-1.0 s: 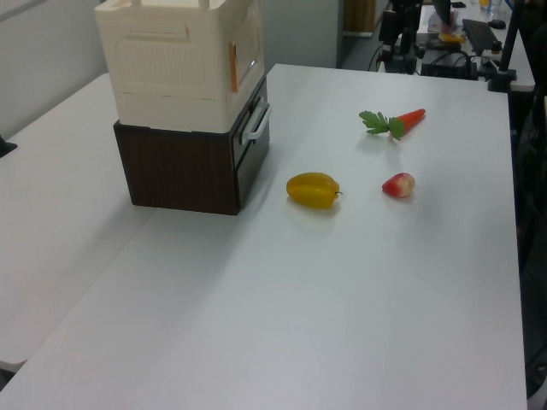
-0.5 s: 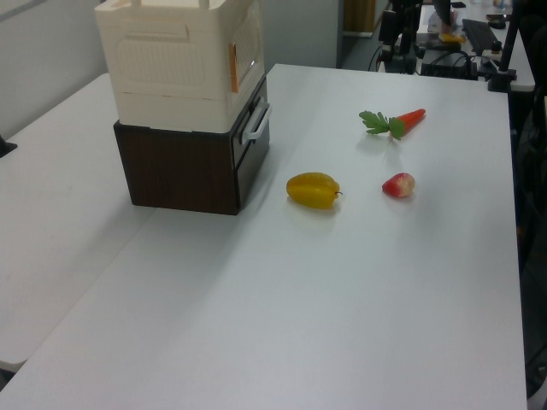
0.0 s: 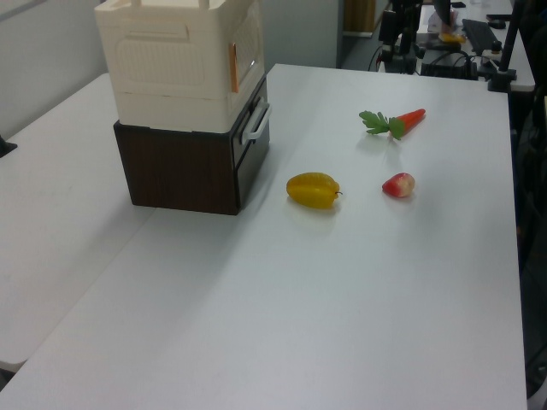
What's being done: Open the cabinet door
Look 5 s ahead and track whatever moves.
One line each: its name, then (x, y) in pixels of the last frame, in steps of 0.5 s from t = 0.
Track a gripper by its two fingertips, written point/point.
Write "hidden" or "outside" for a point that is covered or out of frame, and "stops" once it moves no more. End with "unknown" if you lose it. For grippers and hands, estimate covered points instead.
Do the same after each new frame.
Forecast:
cream cabinet door with orange handle: (245, 50) (245, 50) (245, 50) (245, 50) (245, 50) (245, 50) (245, 50) (245, 50) (245, 50) (254, 52) (267, 51)
gripper: (404, 54)/(388, 63) (404, 55)/(388, 63) (393, 61)/(378, 69) (332, 59)/(319, 66) (283, 65)/(268, 72) (262, 58)/(246, 64) (245, 64)/(232, 71) (235, 73)/(230, 77) (234, 73)/(231, 75) (261, 75)/(258, 77) (315, 75)/(311, 79)

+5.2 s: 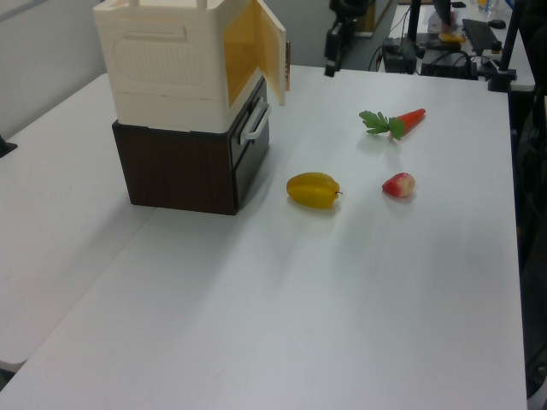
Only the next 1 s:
cream cabinet door with orange handle: (271, 50) (278, 49) (283, 48)
gripper: (337, 71)/(331, 77) (387, 53)/(374, 67) (400, 44)/(385, 58)

